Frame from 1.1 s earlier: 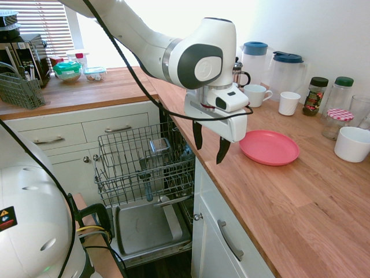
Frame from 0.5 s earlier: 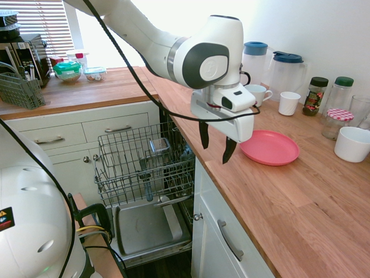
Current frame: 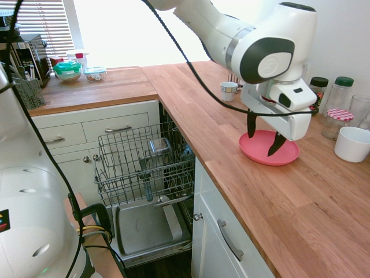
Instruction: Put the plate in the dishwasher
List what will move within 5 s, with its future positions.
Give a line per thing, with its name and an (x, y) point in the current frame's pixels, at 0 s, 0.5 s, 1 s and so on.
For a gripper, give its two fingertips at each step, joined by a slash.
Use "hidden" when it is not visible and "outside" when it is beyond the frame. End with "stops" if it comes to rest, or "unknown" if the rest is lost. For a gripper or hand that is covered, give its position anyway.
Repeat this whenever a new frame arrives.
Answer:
pink plastic plate: (269, 148) (269, 148) (269, 148) (269, 148) (269, 148) (267, 145) (268, 133) (270, 117) (263, 93) (230, 79) (196, 80)
gripper: (270, 154)/(252, 137) (285, 161)/(269, 142) (286, 168)/(271, 148) (285, 169)/(271, 149) (285, 168)/(272, 150) (284, 165)/(277, 155) (284, 159)/(282, 157) (295, 134)/(295, 134) (290, 81)/(290, 81) (247, 58)/(247, 58) (204, 64)/(204, 64)

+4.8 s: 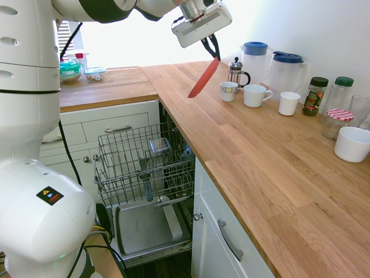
pink plastic plate: (205, 78) (184, 84) (163, 89) (144, 96) (140, 107) (135, 119) (135, 129) (135, 135) (135, 140) (134, 144) (134, 147)
gripper: (218, 59)/(218, 59) (185, 67)/(185, 67) (168, 64)/(168, 64) (145, 73)/(145, 73) (137, 91)/(137, 91) (131, 101)/(131, 101) (133, 110)/(133, 110) (134, 115)/(134, 115) (134, 120)/(134, 120) (133, 126)/(133, 126) (132, 129)/(132, 129)

